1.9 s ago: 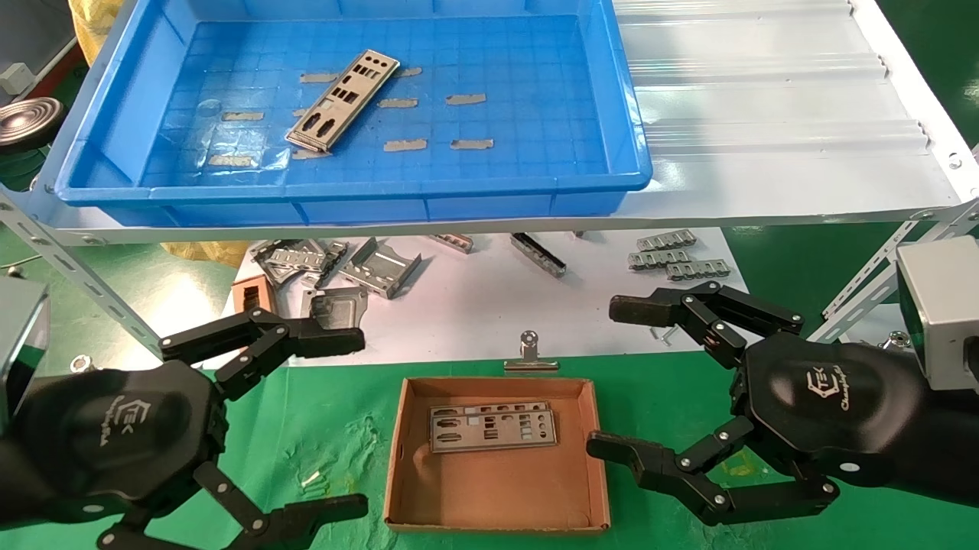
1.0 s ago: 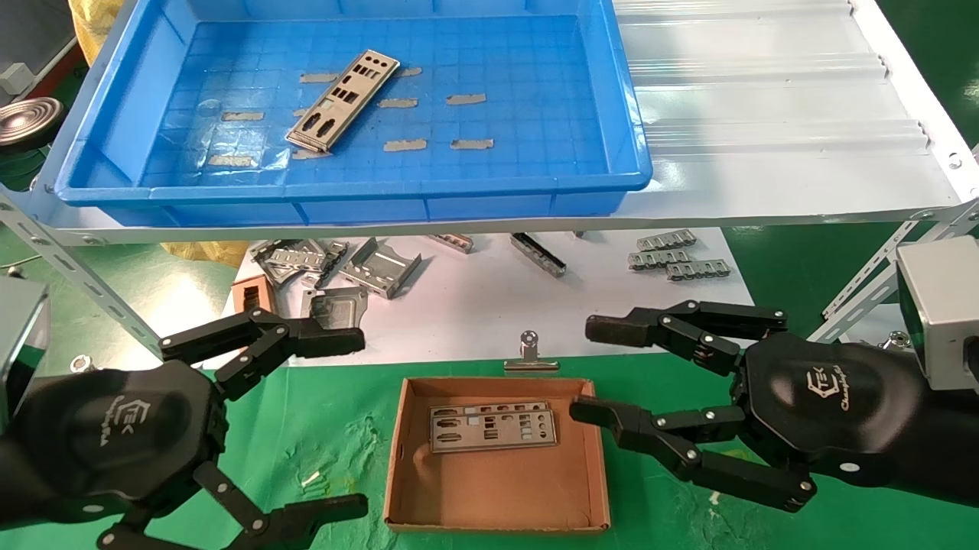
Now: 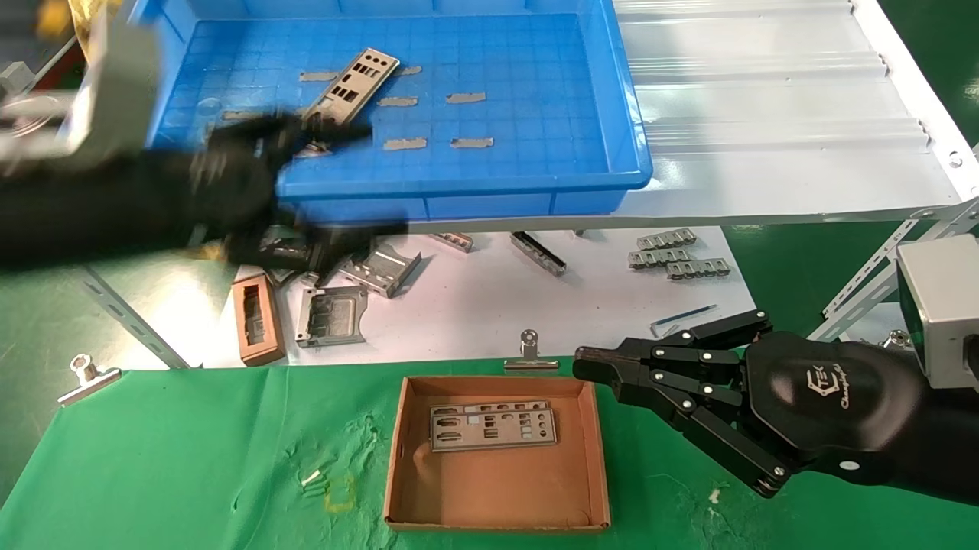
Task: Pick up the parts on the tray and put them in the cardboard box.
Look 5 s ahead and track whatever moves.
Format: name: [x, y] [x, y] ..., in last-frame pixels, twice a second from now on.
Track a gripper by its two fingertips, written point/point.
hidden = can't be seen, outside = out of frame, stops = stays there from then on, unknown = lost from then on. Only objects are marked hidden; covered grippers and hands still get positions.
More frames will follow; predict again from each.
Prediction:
metal I/O shield plate: [344, 101] [344, 101] [344, 101] [344, 101] [344, 101] [339, 95] [332, 80] [331, 62] [331, 48] [337, 53] [349, 64]
metal I/O shield plate: [341, 105] [341, 105] [341, 105] [341, 105] [341, 105] [336, 101] [327, 94] stops
robot's left gripper: [391, 203]/[361, 129] [399, 86]/[354, 39] [405, 102]/[360, 62] [397, 97]/[351, 58] [393, 96]/[347, 58] [383, 84]/[343, 53] [367, 64]/[344, 47] [369, 32]/[350, 17] [371, 20]/[353, 6] [364, 13]/[345, 3] [400, 37]/[383, 23]
robot's right gripper: [575, 365]/[576, 357] [575, 364]/[576, 357] [575, 364]/[576, 357] [575, 368]/[577, 354] [576, 390]/[583, 336] [587, 423]/[599, 313] [596, 439]/[609, 304] stops

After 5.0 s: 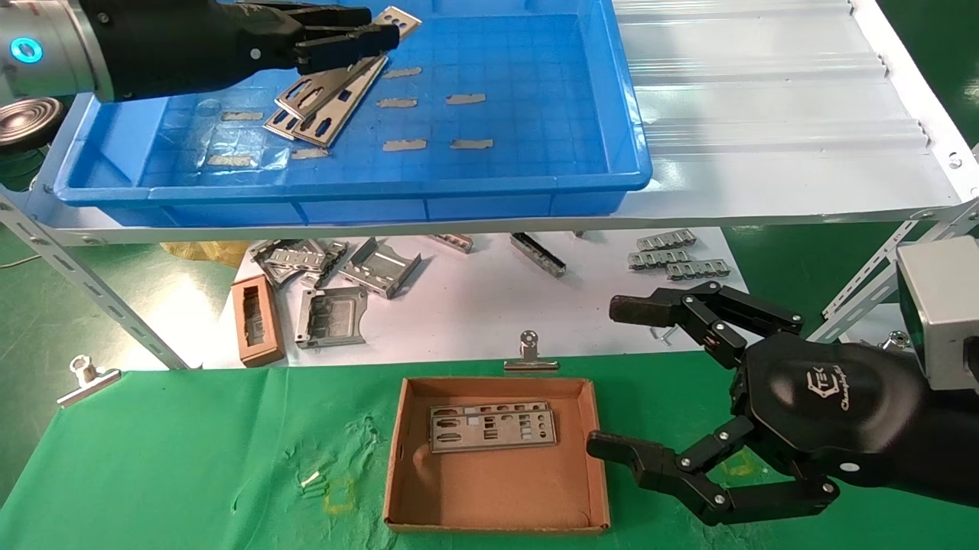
metal I/O shield plate: [349, 64] [411, 181] [449, 312] [469, 406] [476, 431] [481, 440] stops
robot's left gripper: [400, 37]/[383, 23] [448, 132]/[440, 106] [457, 325]/[459, 289] [493, 424]/[494, 395] [514, 447]/[515, 421] [522, 448]/[521, 411] [537, 472]/[528, 407] [526, 471]/[514, 391] [495, 453]/[481, 367] [450, 445]/[437, 350] [394, 461]/[387, 348]

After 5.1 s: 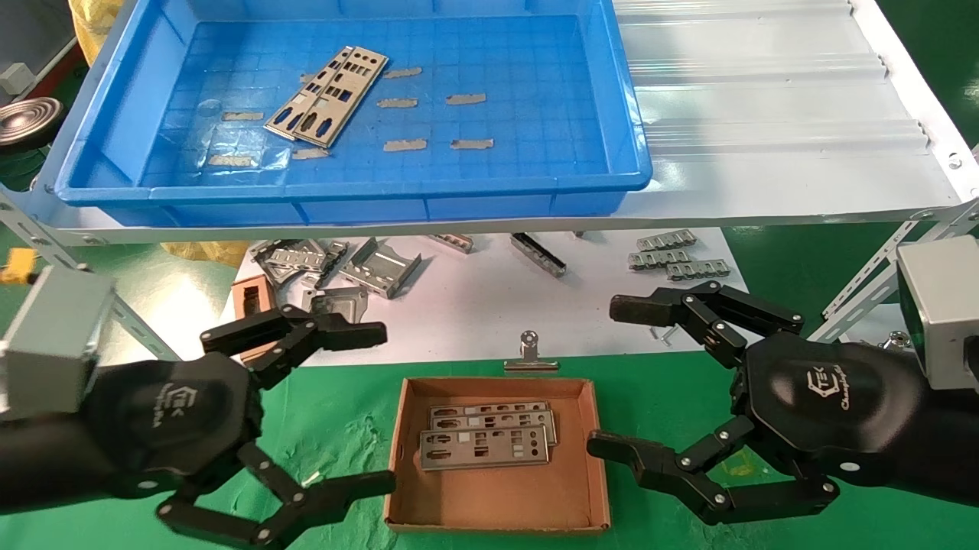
robot's left gripper: [383, 468]/[377, 350] [346, 500]/[348, 362] [351, 494]/[351, 360] stops

